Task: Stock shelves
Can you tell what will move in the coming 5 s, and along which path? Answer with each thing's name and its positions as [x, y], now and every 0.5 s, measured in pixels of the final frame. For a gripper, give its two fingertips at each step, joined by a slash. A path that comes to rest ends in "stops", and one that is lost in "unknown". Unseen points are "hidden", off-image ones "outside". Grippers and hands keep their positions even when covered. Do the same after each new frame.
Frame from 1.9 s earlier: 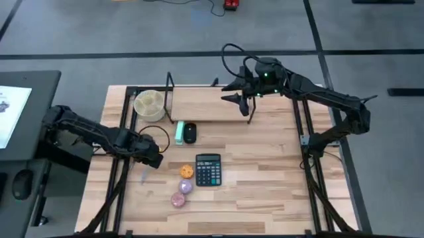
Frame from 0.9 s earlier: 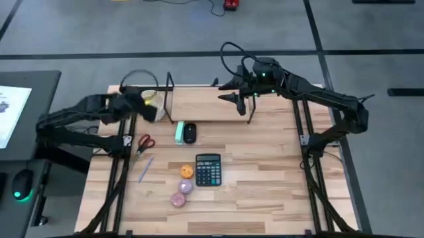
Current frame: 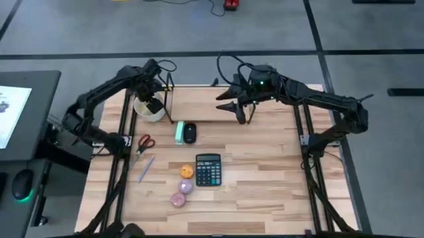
white round desk organizer: [150, 106] [149, 106] [140, 94] [156, 72] [187, 72] [193, 90] [190, 99] stops
left gripper: [143, 106]/[152, 100] [145, 107]/[151, 102] [138, 94]/[142, 91] [153, 74]/[156, 70] [182, 74]/[185, 71] [189, 90]/[193, 87] [187, 98]/[192, 95] [185, 94]/[194, 90] [186, 85]/[195, 80] [183, 81]/[189, 72] [184, 92]/[187, 83]
right gripper: [215, 107]/[215, 99] [216, 105]/[216, 96] [216, 104]/[216, 95] [225, 92]/[226, 83] [235, 82]/[236, 74] [235, 85]/[237, 77] [236, 85]/[237, 77] [235, 85]/[237, 76] [234, 83]/[235, 74] [231, 80]/[232, 71] [221, 75]/[221, 66]

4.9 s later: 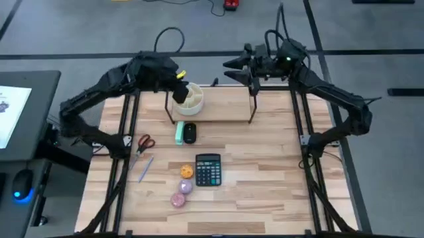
white round desk organizer: [188, 100] [188, 100] [187, 99] [187, 99] [188, 100] [195, 93] [198, 88] [212, 104] [247, 143] [274, 167] [290, 175]
left gripper: [185, 91]/[189, 82] [177, 95]/[177, 87] [168, 98]/[166, 92] [161, 101]/[157, 97] stops
right gripper: [223, 73]/[223, 64] [212, 88]/[211, 78] [200, 102]/[200, 92] [192, 114]/[191, 103] [193, 114]/[192, 104] [197, 106]/[196, 101] [198, 100]/[197, 96] [212, 116]/[211, 111] [245, 151]/[244, 146] [271, 172]/[272, 168] [286, 180]/[289, 176]

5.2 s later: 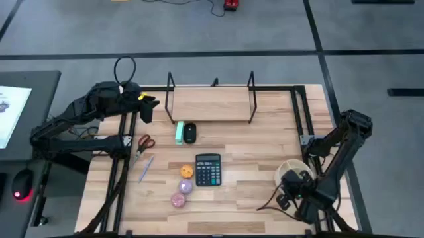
mint green stapler: [180, 132] [180, 132] [180, 132] [180, 132] [180, 132] [180, 132] [180, 132] [180, 132] [180, 132] [179, 132] [172, 138]
left gripper: [160, 102]/[156, 97] [160, 102]/[156, 97] [160, 102]/[156, 98] [161, 103]/[156, 98] [164, 112]/[163, 106] [170, 126]/[174, 120] [171, 131]/[181, 128] [173, 135]/[185, 134] [174, 136]/[185, 136] [175, 135]/[183, 136] [168, 140]/[176, 141]
right gripper: [290, 180]/[293, 177] [290, 183]/[296, 178] [284, 181]/[289, 172] [265, 163]/[269, 153] [236, 129]/[241, 121] [224, 114]/[231, 108] [223, 117]/[230, 110] [226, 119]/[232, 113] [232, 122]/[238, 116] stops

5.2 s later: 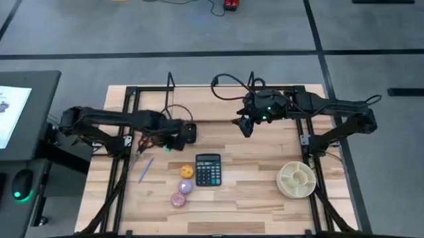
mint green stapler: [170, 140] [157, 170] [147, 189] [139, 196] [137, 197] [137, 198] [137, 197] [137, 196] [141, 193] [145, 193] [147, 195]
left gripper: [166, 141]/[174, 143] [152, 171]/[161, 173] [142, 190]/[151, 192] [135, 196]/[143, 198] [133, 198]/[141, 200] [132, 198]/[141, 200] [132, 198]/[141, 200] [132, 197]/[141, 199] [137, 194]/[145, 196] [140, 194]/[149, 196] [142, 195]/[151, 197]
right gripper: [231, 121]/[237, 112] [228, 112]/[234, 103] [228, 106]/[233, 98] stops

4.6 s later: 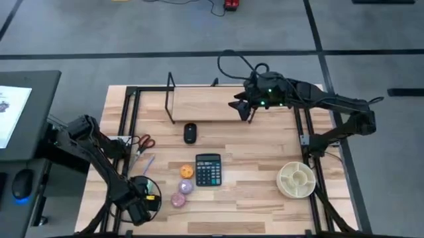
left gripper: [141, 194]/[150, 196] [142, 195]/[151, 197] [142, 196]/[151, 198] [138, 197]/[151, 200] [133, 194]/[148, 198] [135, 178]/[149, 180] [150, 162]/[165, 163] [169, 146]/[184, 147] [180, 136]/[196, 136] stops
right gripper: [228, 104]/[233, 97] [227, 105]/[233, 97] [228, 105]/[233, 97] [228, 105]/[233, 97] [228, 106]/[233, 97] [229, 107]/[234, 98] [232, 112]/[237, 103] [236, 118]/[241, 109] [240, 122]/[244, 113] [245, 123]/[248, 114] [247, 124]/[250, 115]

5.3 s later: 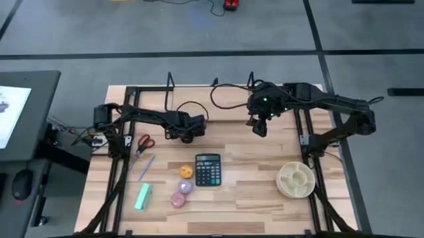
black computer mouse: [187, 133] [187, 133] [186, 141] [198, 145] [227, 151] [244, 170] [245, 183] stops
left gripper: [181, 134]/[194, 135] [180, 134]/[193, 135] [180, 142]/[193, 143] [191, 145]/[205, 147] [220, 150]/[233, 154] [237, 168]/[251, 173] [238, 181]/[252, 187] [236, 181]/[252, 187] [229, 177]/[246, 182] [199, 157]/[212, 156] [168, 138]/[179, 131]
right gripper: [246, 124]/[249, 114] [246, 124]/[249, 114] [254, 116]/[257, 106] [265, 107]/[269, 96] [275, 99]/[280, 89] [277, 97]/[282, 88] [274, 99]/[280, 91] [273, 102]/[278, 94] [273, 105]/[278, 97] [281, 104]/[286, 96] [289, 103]/[294, 95]

